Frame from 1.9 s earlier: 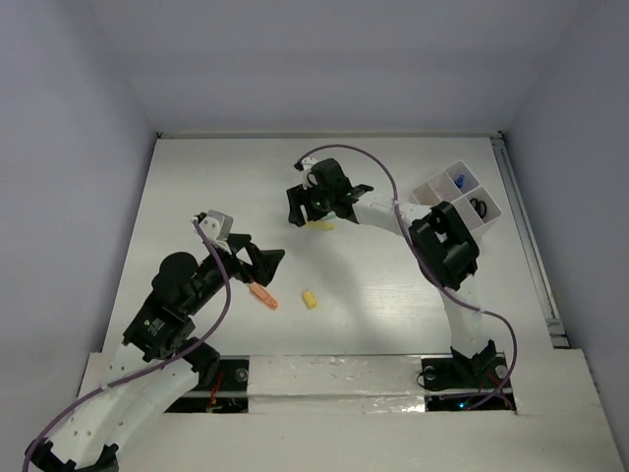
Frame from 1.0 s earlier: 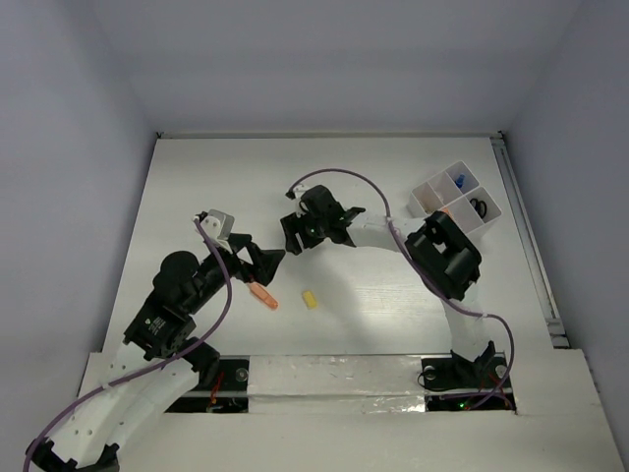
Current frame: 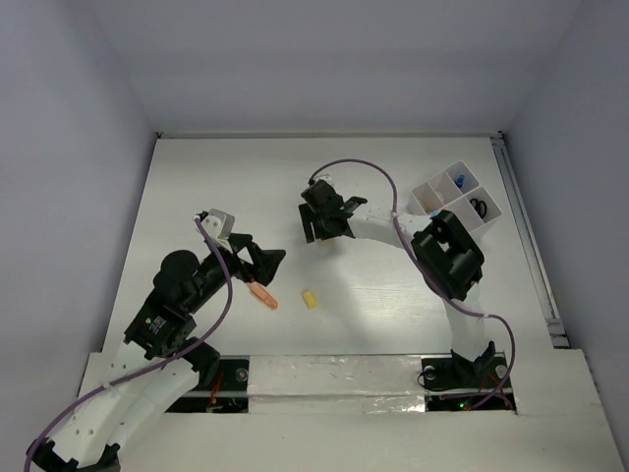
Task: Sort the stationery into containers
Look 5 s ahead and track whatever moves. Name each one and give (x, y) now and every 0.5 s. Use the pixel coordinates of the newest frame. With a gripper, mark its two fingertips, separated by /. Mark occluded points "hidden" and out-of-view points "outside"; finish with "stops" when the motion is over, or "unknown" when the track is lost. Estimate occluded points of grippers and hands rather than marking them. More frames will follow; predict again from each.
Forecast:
yellow highlighter: (325, 234) (331, 238) (323, 238) (305, 234) (305, 232) (294, 222) (275, 212) (271, 213) (275, 215) (279, 217) (283, 219)
robot's left gripper: (253, 236)/(285, 250) (260, 238)/(291, 252) (285, 250)/(304, 257) (300, 251)/(310, 252) (313, 248)/(316, 248) (301, 244)/(304, 244) (282, 224)/(286, 225) (271, 228)/(274, 230) (271, 229)/(275, 230) (279, 232)/(282, 234) (290, 237)/(293, 238)
robot's right gripper: (313, 234)/(334, 229) (325, 230)/(330, 229) (317, 232)/(323, 231) (300, 234)/(306, 233) (301, 233)/(306, 232) (307, 240)/(325, 235) (319, 276)/(319, 276) (291, 301)/(314, 285) (304, 300)/(317, 291) (311, 291)/(318, 287) (310, 210)/(318, 208)

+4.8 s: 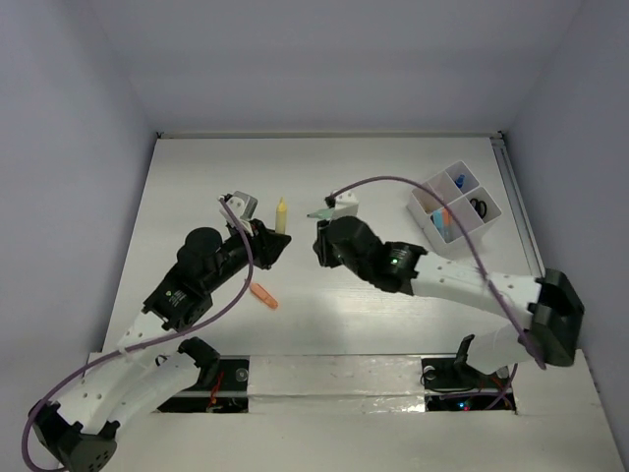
yellow highlighter: (281, 218) (286, 220) (290, 222) (291, 222) (288, 221) (286, 220) (286, 230) (287, 239) (288, 246) (295, 242) (377, 205)
yellow cap: hidden hidden (295, 188) (294, 191) (291, 196) (289, 201) (289, 211) (290, 221) (291, 229) (301, 225) (391, 188)
robot's left gripper: (285, 234)/(289, 236) (293, 239)/(296, 241) (295, 241)/(298, 242) (294, 240)/(297, 241) (293, 238)/(296, 239) (288, 238)/(292, 239) (287, 248)/(290, 250) (284, 265)/(288, 266) (287, 263)/(291, 265) (293, 258)/(296, 259) (261, 232)/(289, 245)
robot's right gripper: (315, 245)/(323, 243) (302, 192)/(309, 191) (289, 185)/(296, 184) (288, 186)/(295, 185) (284, 189)/(291, 188) (283, 198)/(290, 197) (280, 215)/(286, 215) (275, 234)/(281, 234) (281, 234)/(287, 234) (294, 228)/(299, 228) (390, 182)/(397, 185)

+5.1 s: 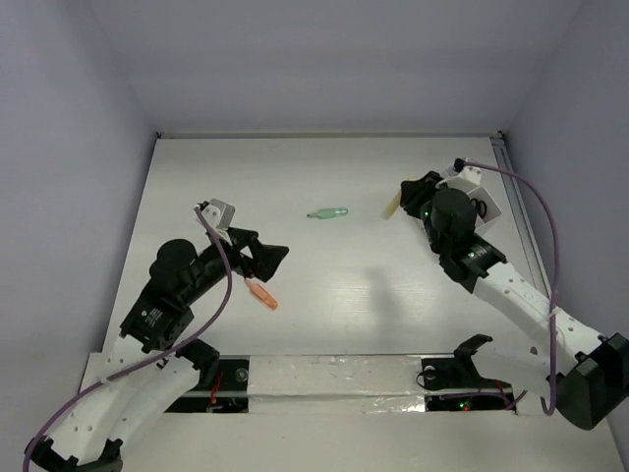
yellow highlighter: (395, 203) hidden hidden hidden (447, 220) (447, 222) (446, 224) hidden hidden hidden hidden
yellow cap: (409, 186) hidden hidden hidden (444, 210) hidden hidden hidden hidden hidden hidden
robot's left gripper: (260, 233)/(289, 247) (256, 242)/(285, 258) (254, 241)/(283, 259) (253, 241)/(283, 258) (250, 240)/(280, 255) (244, 238)/(276, 250) (245, 238)/(277, 249) (243, 237)/(276, 246) (247, 237)/(279, 247) (252, 239)/(283, 247) (269, 253)/(294, 252)
robot's right gripper: (404, 182)/(411, 184) (465, 190)/(473, 193) (455, 198)/(463, 199) (441, 201)/(464, 206) (383, 181)/(386, 180) (321, 224)/(342, 207) (327, 221)/(344, 202) (332, 223)/(341, 211) (339, 231)/(343, 227) (332, 233)/(341, 224) (332, 227)/(337, 222)

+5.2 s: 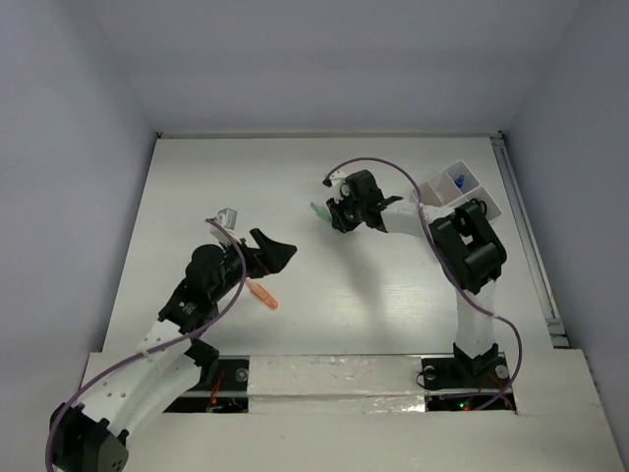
green highlighter: (325, 214) (321, 230) (319, 245) (318, 243) (320, 238) (323, 231) (323, 226) (318, 233) stops
translucent green cap: hidden (329, 239) (327, 254) (327, 254) (329, 249) (333, 240) (333, 235) (330, 241) (328, 245) (329, 242) (332, 235)
robot's left gripper: (271, 250)/(294, 246) (287, 244)/(306, 239) (307, 236)/(318, 234) (312, 232)/(316, 232) (315, 231)/(318, 231) (292, 222)/(306, 222) (296, 242)/(311, 246) (300, 235)/(317, 243) (308, 237)/(317, 242) (313, 241)/(316, 243) (315, 245)/(319, 247)
robot's right gripper: (333, 226)/(336, 223) (330, 245)/(334, 242) (325, 260)/(329, 257) (325, 261)/(329, 258) (330, 262)/(334, 259) (341, 264)/(346, 262) (335, 246)/(341, 244) (331, 250)/(336, 247) (333, 256)/(338, 254) (334, 255)/(338, 252) (340, 238)/(345, 236)

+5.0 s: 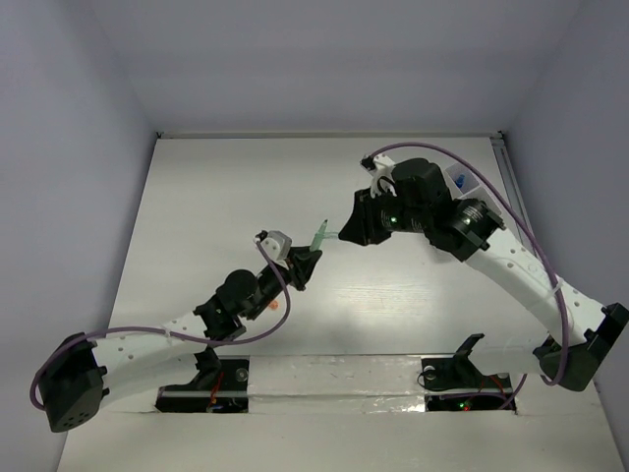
green highlighter: (318, 238) (320, 240) (323, 241) (326, 240) (328, 242) (327, 246) (329, 246) stops
robot's left gripper: (317, 247)/(320, 249) (322, 254)/(326, 257) (321, 254)/(325, 257) (318, 251)/(330, 262) (317, 248)/(333, 263) (326, 247)/(335, 256) (327, 249)/(333, 256) (328, 251)/(331, 255) stops
robot's right gripper: (341, 231)/(346, 229) (338, 214)/(344, 212) (336, 210)/(341, 207) (338, 213)/(342, 211) (339, 217)/(342, 214) (339, 220)/(342, 218) (340, 220)/(343, 217) (341, 221)/(344, 218) (343, 221)/(347, 218) (339, 220)/(342, 218) (337, 221)/(339, 218)

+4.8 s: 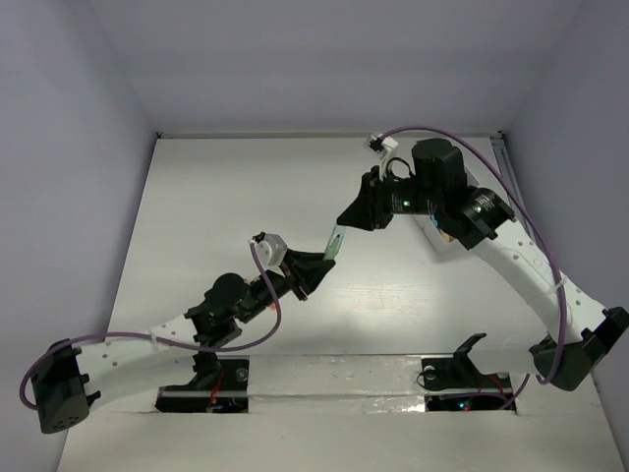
green highlighter: (333, 249) (333, 247) (331, 248) (332, 252) (331, 256) (326, 263) (329, 259) (314, 240) (318, 247) (322, 254) (326, 261)
translucent green cap: (338, 234) (338, 237) (334, 239) (335, 242) (334, 246) (327, 251) (331, 246) (312, 228) (316, 235) (320, 241) (324, 248)
robot's left gripper: (330, 255)/(333, 259) (330, 252)/(334, 255) (331, 249)/(335, 252) (334, 251)/(338, 254) (333, 253)/(337, 256) (326, 262)/(330, 264) (329, 260)/(332, 262) (317, 242)/(319, 244) (326, 263)/(327, 265) stops
robot's right gripper: (337, 220)/(339, 218) (337, 227)/(340, 224) (331, 232)/(334, 229) (332, 238)/(335, 236) (330, 245)/(334, 243) (321, 255)/(324, 254) (329, 258)/(333, 255) (337, 279)/(347, 270) (327, 251)/(332, 237) (323, 251)/(325, 243) (317, 249)/(318, 248)

